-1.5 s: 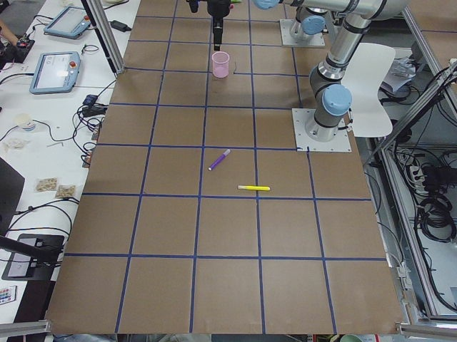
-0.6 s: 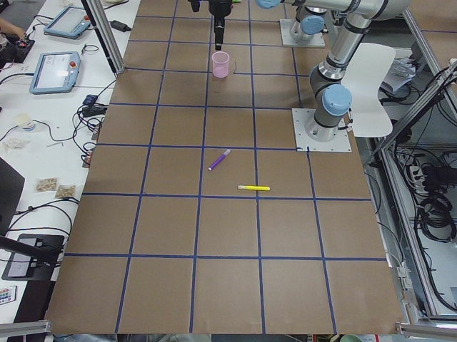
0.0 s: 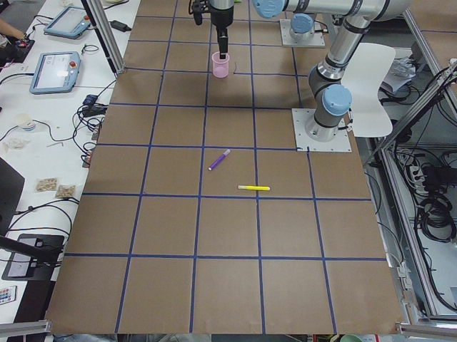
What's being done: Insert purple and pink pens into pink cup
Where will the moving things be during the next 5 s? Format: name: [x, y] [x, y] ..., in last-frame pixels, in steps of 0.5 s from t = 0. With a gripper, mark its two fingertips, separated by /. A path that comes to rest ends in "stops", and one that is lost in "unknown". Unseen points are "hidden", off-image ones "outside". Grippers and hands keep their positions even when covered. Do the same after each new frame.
robot's left gripper: [223, 58]/[221, 43] [228, 97]/[220, 82] [232, 131]/[220, 117] [233, 155]/[219, 142] [229, 163]/[214, 151] [229, 166]/[213, 156] [228, 168]/[212, 159] [226, 170]/[211, 161] [225, 170]/[211, 162] [223, 170]/[211, 163] [219, 168]/[214, 165]
robot's right gripper: outside outside outside [235, 1]/outside [235, 7]/[225, 2] [235, 9]/[226, 5] [235, 9]/[228, 6] [233, 8]/[232, 7] outside outside outside

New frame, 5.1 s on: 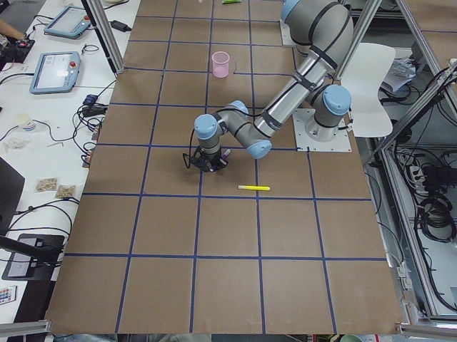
purple pen: [220, 160] [220, 160] [220, 160] [220, 160] [220, 160] [219, 160] [218, 155] [216, 143] [211, 120] [211, 87] [215, 73]
pink pen: hidden hidden [217, 36] [218, 39] [219, 47] [221, 54] [221, 59] [221, 61] hidden [222, 61] [222, 61]
robot's left gripper: [219, 168]/[214, 165] [213, 165]/[209, 163] [215, 165]/[210, 162] [219, 168]/[211, 162] [218, 168]/[211, 163] [217, 167]/[214, 165] [215, 163]/[213, 161] [213, 153]/[210, 151] [207, 127]/[205, 125] [207, 92]/[204, 90] [212, 67]/[210, 65]
robot's right gripper: outside [217, 6]/[214, 4] [222, 20]/[219, 19] [226, 33]/[224, 32] [229, 40]/[226, 39] [228, 41]/[226, 40] [227, 45]/[220, 43] [227, 37]/[214, 33] [221, 5]/outside outside outside

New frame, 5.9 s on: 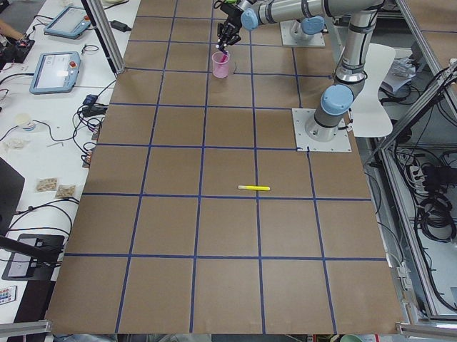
purple pen: [224, 51] [225, 49] [223, 48] [221, 48] [221, 50] [220, 52] [219, 60] stops
robot's left gripper: [220, 52]/[218, 50] [222, 48]/[220, 46] [220, 44]/[218, 42] [217, 46]/[215, 44] [217, 48]/[215, 46] [217, 50]/[215, 49] [218, 50]/[213, 47] [223, 48]/[212, 40] [226, 49]/[218, 43] [220, 56]/[217, 47] [215, 58]/[212, 46]

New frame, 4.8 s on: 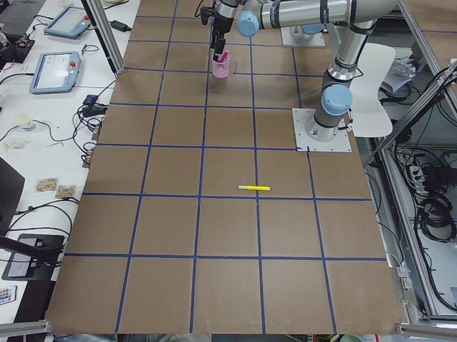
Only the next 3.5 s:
robot's left gripper: [215, 61]/[213, 50] [216, 47]/[212, 34] [218, 44]/[218, 30] [214, 50]/[215, 34] [216, 48]/[215, 34] [211, 48]/[212, 35] stops

